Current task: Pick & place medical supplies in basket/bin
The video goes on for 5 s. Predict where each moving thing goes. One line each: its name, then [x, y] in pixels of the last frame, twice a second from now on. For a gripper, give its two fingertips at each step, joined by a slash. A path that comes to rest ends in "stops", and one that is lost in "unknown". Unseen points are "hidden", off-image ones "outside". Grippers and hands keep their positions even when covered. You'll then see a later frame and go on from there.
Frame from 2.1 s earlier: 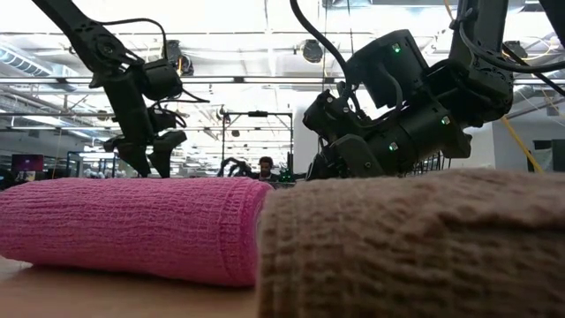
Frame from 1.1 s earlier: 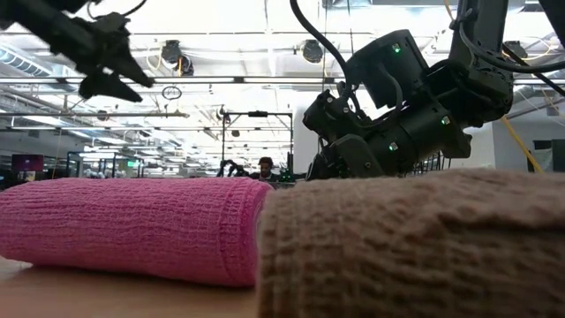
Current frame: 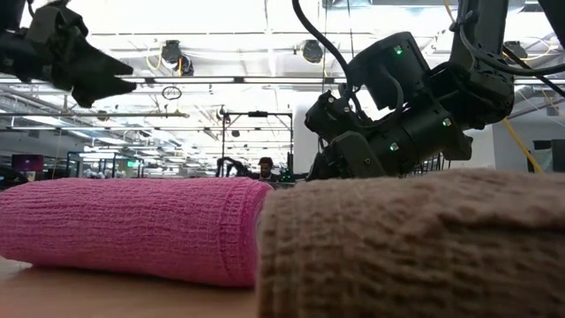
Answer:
black bandage roll: hidden hidden hidden hidden [249, 194] [251, 198] [249, 178] [243, 143] [238, 115] [231, 98] [232, 102]
robot's left gripper: [138, 89]/[133, 73] [144, 94]/[136, 77] [145, 89]/[134, 72] [145, 90]/[134, 71] [146, 85]/[135, 65] [146, 83]/[135, 64] [146, 66]/[134, 43] [146, 62]/[134, 40] [147, 65]/[139, 47] [150, 75]/[143, 54] [187, 86]/[191, 71]
robot's right gripper: [286, 215]/[288, 215] [285, 211]/[287, 212] [286, 194]/[284, 196] [317, 108]/[294, 127] [309, 172]/[288, 186] [324, 187]/[306, 204] [298, 143]/[294, 145] [276, 117]/[275, 118] [261, 107]/[262, 109] [254, 96]/[256, 98] [256, 100]/[258, 102]

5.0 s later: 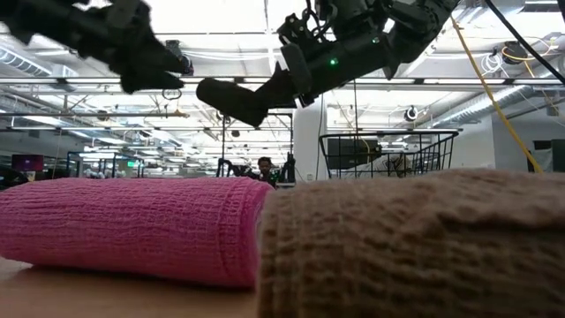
black bandage roll: [232, 102] [226, 89] [221, 75] [215, 61] [213, 48] [221, 41] [226, 41] [225, 52] [225, 68] [226, 65] [227, 70]
robot's left gripper: [187, 86]/[191, 71] [225, 90]/[227, 75] [224, 92]/[224, 82] [217, 68]/[216, 64] [204, 48]/[199, 39] [209, 60]/[202, 51] [233, 35]/[230, 28] [227, 55]/[225, 49] [228, 72]/[226, 67] [227, 68]/[226, 62] [227, 78]/[226, 70]
robot's right gripper: [256, 100]/[258, 102] [251, 90]/[251, 91] [249, 87]/[250, 88] [253, 95]/[255, 99] [260, 96]/[257, 104] [255, 85]/[252, 92] [261, 112]/[262, 116] [250, 70]/[251, 79] [255, 45]/[257, 63] [257, 60]/[259, 73] [258, 69]/[259, 71]

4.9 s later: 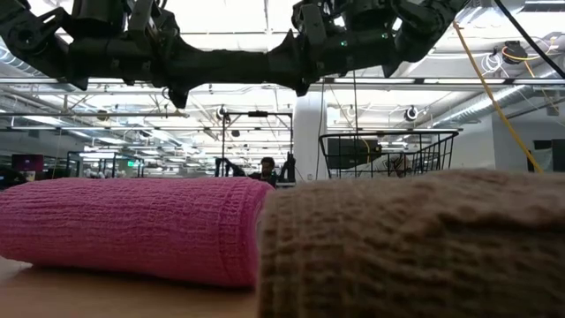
black bandage roll: [227, 67] [228, 81] [230, 78] [238, 101] [240, 106] [242, 98] [237, 116] [242, 144] [245, 175] [245, 178] [245, 180]
robot's left gripper: [228, 70]/[226, 64] [219, 98]/[220, 89] [218, 83]/[217, 73] [234, 86]/[231, 66] [240, 119]/[235, 104] [238, 113]/[237, 111] [244, 109]/[247, 107] [246, 146]/[250, 143] [240, 177]/[246, 174] [236, 179]/[249, 173] [236, 174]/[256, 164]
robot's right gripper: [257, 64]/[258, 69] [265, 89]/[265, 91] [267, 91]/[267, 93] [272, 102]/[272, 103] [271, 101]/[271, 102] [276, 102]/[275, 106] [330, 101]/[331, 106] [339, 69]/[339, 75] stops

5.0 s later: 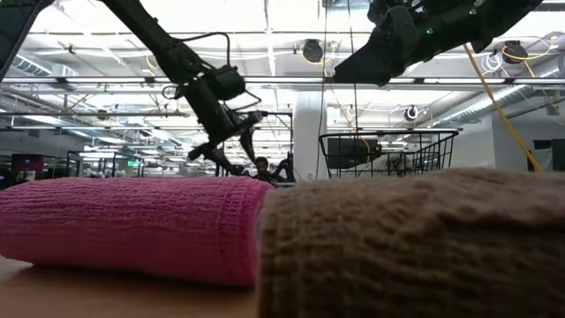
brown bandage roll: [433, 256] [433, 256] [433, 256] [433, 256] [433, 256] [433, 256] [446, 237] [417, 223] [372, 121] [330, 102] [302, 105]
robot's left gripper: [236, 174]/[256, 164] [257, 73]/[267, 54] outside outside [231, 90]/[208, 71] [234, 141]/[221, 131] [277, 113]/[281, 92] [298, 87]/[308, 54] [311, 89]/[319, 64] [322, 108]/[332, 85] [310, 127]/[315, 111]
robot's right gripper: [339, 70]/[339, 77] [340, 73]/[340, 80] [342, 75]/[341, 82] [355, 6]/[343, 29] outside outside/[383, 1] outside/[445, 151] [434, 196]/[387, 184] [386, 127]/[379, 125] [336, 99]/[335, 98] [314, 110]/[313, 108]

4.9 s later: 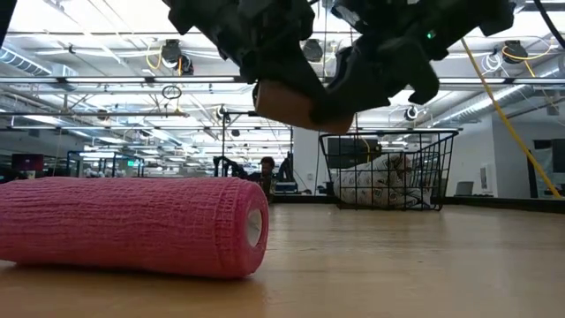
brown bandage roll: [305, 105] [292, 104] [276, 104] [261, 103] [245, 127] [233, 157] [233, 163] [245, 174] [245, 174] [245, 176] [243, 180]
robot's left gripper: [318, 119]/[324, 100] [301, 127]/[302, 124] [286, 77]/[287, 74] [271, 97]/[275, 95] [252, 143]/[256, 140] [244, 167]/[251, 161] [240, 169]/[254, 159] [239, 170]/[255, 158] [254, 161]/[270, 153] [246, 163]/[262, 161] [239, 179]/[256, 179]
robot's right gripper: [315, 108]/[314, 107] [311, 110]/[311, 108] [332, 77]/[331, 79] [383, 64]/[380, 71] [384, 56]/[381, 63] [379, 58]/[376, 64] stops

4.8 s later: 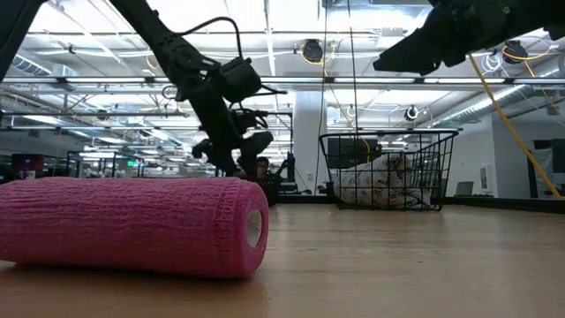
pink bandage roll: [122, 225] [122, 225] [122, 225] [122, 225] [122, 225] [122, 225] [122, 225] [122, 225] [130, 225] [151, 226] [253, 208]
robot's left gripper: [241, 178]/[257, 178] [238, 180]/[250, 178] [240, 178]/[244, 177] [224, 186]/[230, 185] [226, 185]/[233, 184] [220, 184]/[239, 183] [225, 150]/[246, 147] [259, 47]/[261, 12] [224, 83]/[169, 43] [180, 213]/[74, 200] [246, 211]/[246, 229]

